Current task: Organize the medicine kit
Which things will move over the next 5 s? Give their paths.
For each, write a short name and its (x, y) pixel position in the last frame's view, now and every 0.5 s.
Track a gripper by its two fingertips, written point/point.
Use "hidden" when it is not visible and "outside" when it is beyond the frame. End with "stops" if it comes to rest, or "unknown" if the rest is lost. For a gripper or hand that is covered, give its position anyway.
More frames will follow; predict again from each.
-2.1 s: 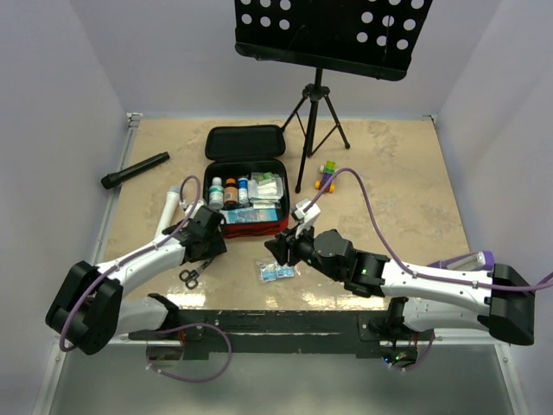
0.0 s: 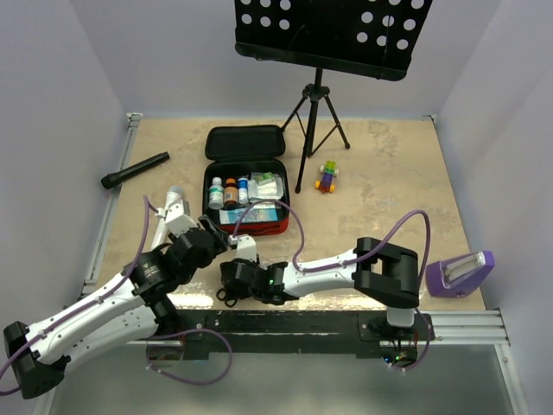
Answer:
black scissors: (231, 290) (232, 289) (232, 287) (232, 287) (240, 287) (254, 286) (261, 285) stops
robot's left gripper: (209, 243)/(227, 235) (202, 240)/(220, 231) (202, 244)/(220, 236) (190, 238)/(208, 227) (180, 231)/(197, 218) (179, 232)/(197, 219) (181, 232)/(199, 219) (184, 232)/(201, 220) (186, 233)/(204, 221) stops
robot's right gripper: (226, 286)/(244, 281) (232, 268)/(245, 264) (244, 259)/(256, 254) (240, 271)/(256, 265) (240, 267)/(245, 264) (252, 263)/(254, 261) (244, 267)/(262, 255) (243, 265)/(259, 256) (246, 271)/(260, 263) (247, 270)/(260, 263) (251, 271)/(260, 265)

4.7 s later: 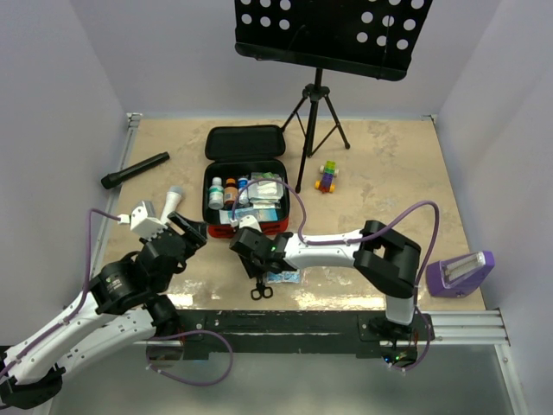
robot's right gripper: (250, 269)/(260, 264) (251, 273)/(261, 267) (255, 273)/(259, 269) (258, 272)/(260, 271) (254, 273)/(254, 273) (247, 276)/(252, 273) (242, 276)/(254, 268) (244, 276)/(252, 271) (246, 278)/(248, 276) (248, 279)/(251, 276) (245, 274)/(248, 271)

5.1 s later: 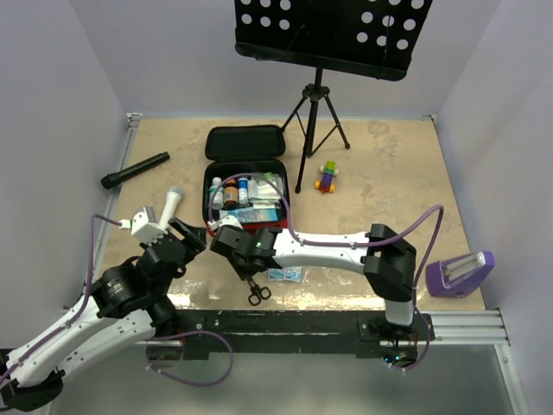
black scissors: (255, 289) (255, 218) hidden hidden hidden hidden (247, 215) (247, 215) hidden hidden (246, 242)
red and black medicine case: (246, 181) (246, 181) (246, 181) (246, 181) (246, 181) (246, 181) (246, 181) (246, 181) (246, 187) (245, 196) (245, 204)
robot's left gripper: (186, 240)/(204, 228) (183, 238)/(201, 226) (181, 238)/(200, 225) (181, 237)/(200, 225) (181, 238)/(201, 225) (182, 239)/(201, 227) (181, 239)/(201, 227) (191, 242)/(212, 231) (193, 249)/(214, 239) (196, 257)/(217, 246) (208, 263)/(228, 251)
robot's right gripper: (243, 271)/(246, 269) (244, 198)/(247, 196) (251, 177)/(254, 175) (252, 180)/(254, 178) (248, 199)/(250, 196) (238, 211)/(240, 203) (241, 205)/(250, 192) (261, 198)/(279, 191) (251, 219)/(265, 212) (219, 247)/(235, 240) (268, 201)/(289, 199)

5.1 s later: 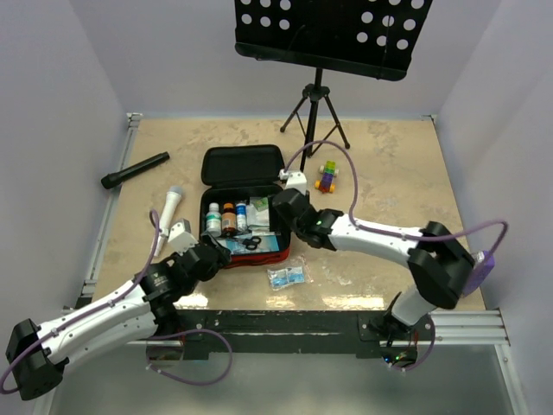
black scissors: (246, 242) (247, 249) (249, 259) (249, 259) (249, 259) (249, 259) (249, 259) (249, 259) (249, 259) (258, 256) (273, 250)
clear bag of blue packets: (288, 276) (291, 280) (295, 286) hidden hidden hidden hidden (334, 230) (347, 220) hidden hidden
red and black medicine case: (245, 206) (243, 213) (241, 223) (241, 223) (241, 223) (241, 223) (241, 223) (241, 223) (241, 223) (245, 221) (251, 218)
robot's left gripper: (209, 262)/(228, 250) (205, 257)/(222, 246) (192, 247)/(212, 235) (192, 248)/(212, 236) (190, 245)/(211, 233) (189, 245)/(211, 233) (190, 244)/(211, 233) (189, 244)/(211, 232) stops
robot's right gripper: (272, 218)/(291, 214) (281, 231)/(286, 230) (284, 238)/(291, 236) (260, 265)/(283, 259) (271, 306)/(296, 301) (282, 283)/(305, 284) (298, 283)/(300, 283) (342, 210)/(349, 214) (286, 224)/(314, 228) (286, 244)/(306, 244) (315, 212)/(337, 215)

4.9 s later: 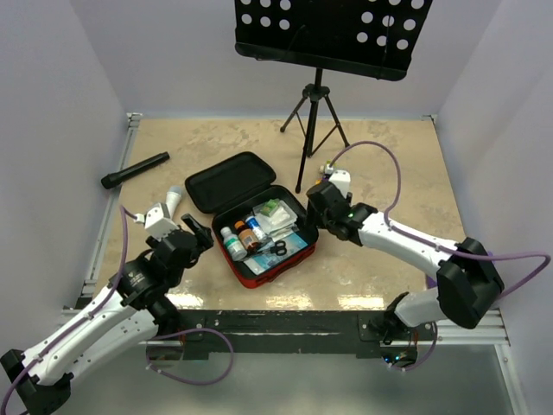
black scissors: (273, 250) (273, 250) (273, 250) (276, 251) (284, 253) stops
red and black medicine case: (251, 218) (251, 218) (251, 218) (250, 221) (246, 229) (246, 229) (246, 229) (246, 229) (247, 224) (248, 216) (249, 211)
white microphone: (167, 217) (167, 217) (167, 217) (164, 218) (154, 223) (151, 224) (155, 224) (158, 223) hidden hidden hidden
robot's left gripper: (185, 242)/(208, 229) (194, 233)/(216, 219) (197, 232)/(219, 218) (195, 234)/(216, 220) (195, 240)/(216, 225) (197, 254)/(218, 237) (203, 244)/(218, 225) (201, 237)/(212, 218) (202, 214)/(217, 205) (189, 185)/(213, 181) (184, 173)/(210, 169)
robot's right gripper: (311, 215)/(332, 217) (304, 202)/(331, 206) (282, 250)/(309, 255) (281, 254)/(302, 258) (305, 248)/(317, 250) (314, 238)/(326, 240) (312, 240)/(325, 242) (309, 240)/(321, 241) (308, 240)/(319, 241) (306, 240)/(320, 241) (329, 199)/(349, 207)

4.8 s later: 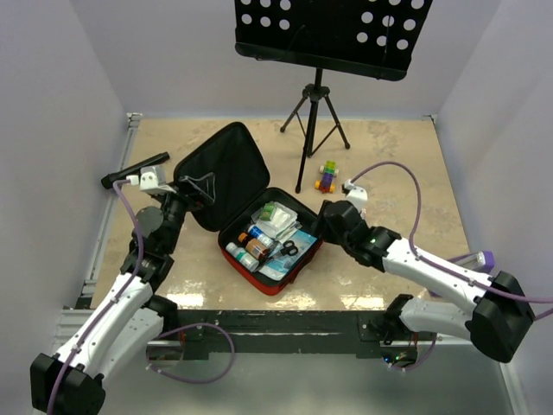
clear bag of blue packets: hidden (347, 220) (346, 221) (329, 211) (303, 192) (276, 173) (250, 155) (230, 141) (225, 141) (219, 156) (222, 163)
robot's left gripper: (186, 177)/(211, 173) (185, 166)/(211, 165) (193, 164)/(218, 167) (195, 164)/(219, 167) (196, 165)/(220, 169) (213, 173)/(235, 180) (201, 170)/(225, 172) (193, 174)/(214, 173) (188, 175)/(206, 173) (188, 175)/(202, 173) (187, 176)/(200, 174)
robot's right gripper: (314, 224)/(331, 228) (350, 194)/(370, 204) (347, 207)/(365, 213) (357, 201)/(357, 201) (356, 181)/(356, 181) (306, 152)/(306, 152) (259, 126)/(259, 126) (238, 113)/(238, 113) (222, 110)/(222, 110) (214, 127)/(214, 127) (232, 137)/(232, 137)

